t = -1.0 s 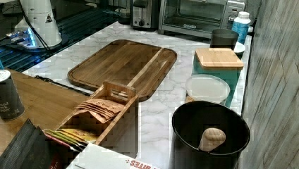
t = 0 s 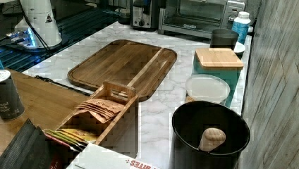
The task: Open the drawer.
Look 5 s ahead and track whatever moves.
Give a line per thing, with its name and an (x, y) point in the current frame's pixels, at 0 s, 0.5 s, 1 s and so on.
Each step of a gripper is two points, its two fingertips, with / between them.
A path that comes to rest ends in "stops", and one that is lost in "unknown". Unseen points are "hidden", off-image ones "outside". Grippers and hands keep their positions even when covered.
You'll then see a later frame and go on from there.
wooden drawer with black handle: (62, 99) (62, 99) (62, 99) (62, 99) (62, 99) (62, 99) (62, 99) (62, 99) (62, 99) (67, 96) (76, 90)
black robot gripper: outside outside (102, 50)/(125, 42) (99, 56)/(122, 47) (93, 64)/(117, 55) (88, 75)/(112, 66) (83, 86)/(107, 77) (79, 95)/(104, 86) (83, 98)/(108, 87) (89, 95)/(113, 84) (97, 88)/(119, 78)

